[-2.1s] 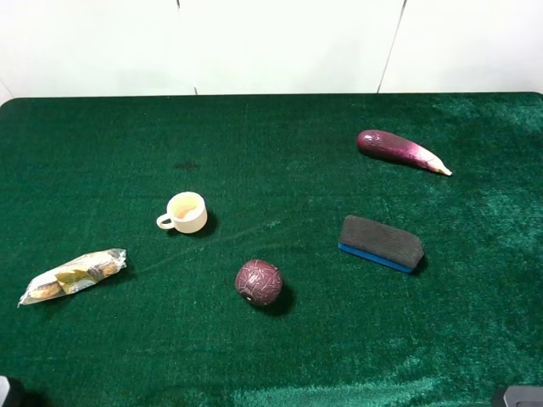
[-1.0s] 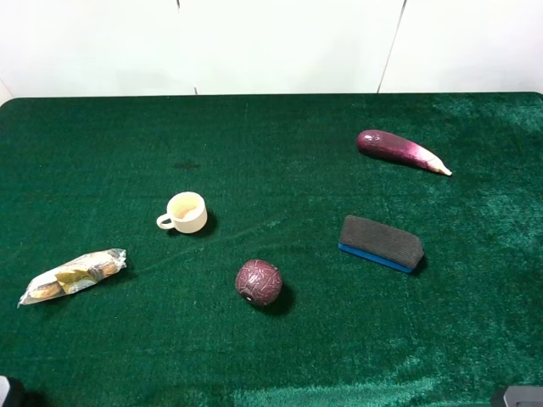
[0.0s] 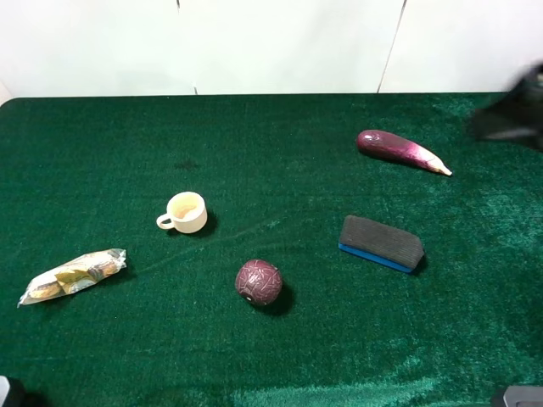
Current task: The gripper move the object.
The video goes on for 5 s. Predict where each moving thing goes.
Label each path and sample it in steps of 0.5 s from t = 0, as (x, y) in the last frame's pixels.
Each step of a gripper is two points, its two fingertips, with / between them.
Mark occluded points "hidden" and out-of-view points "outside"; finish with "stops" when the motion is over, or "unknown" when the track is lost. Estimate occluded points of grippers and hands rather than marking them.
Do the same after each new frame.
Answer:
small cream cup: (184, 213) (184, 213) (184, 213) (184, 213) (184, 213) (184, 213) (184, 214) (185, 216) (186, 216) (192, 204) (200, 191)
black robot gripper: (473, 134)/(470, 126) (347, 119)/(346, 113) (269, 125)/(272, 120) (222, 147)/(225, 143) (203, 175)/(208, 169) (184, 203)/(190, 194) (184, 219)/(200, 200) (186, 225)/(205, 202) (192, 222)/(200, 212) (200, 209)/(206, 202) (210, 194)/(214, 189)

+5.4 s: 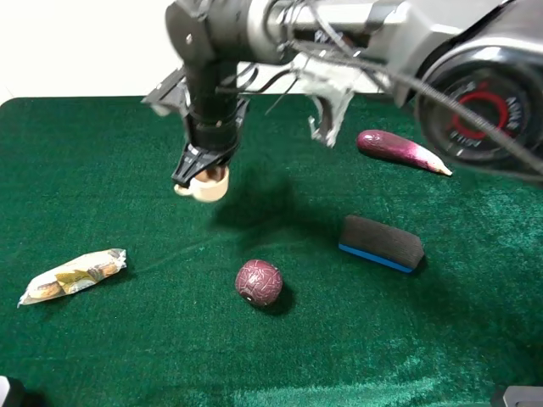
small cream cup: (205, 181) (271, 143) (310, 125) (314, 136) (312, 145) stops
black robot gripper: (216, 184)/(221, 179) (279, 144)/(284, 140) (317, 126)/(321, 122) (321, 137)/(325, 133) (319, 146)/(324, 141) (320, 137)/(327, 130) (325, 115)/(330, 109) (330, 93)/(334, 88) (390, 100)/(392, 94) (452, 136)/(451, 129) outside

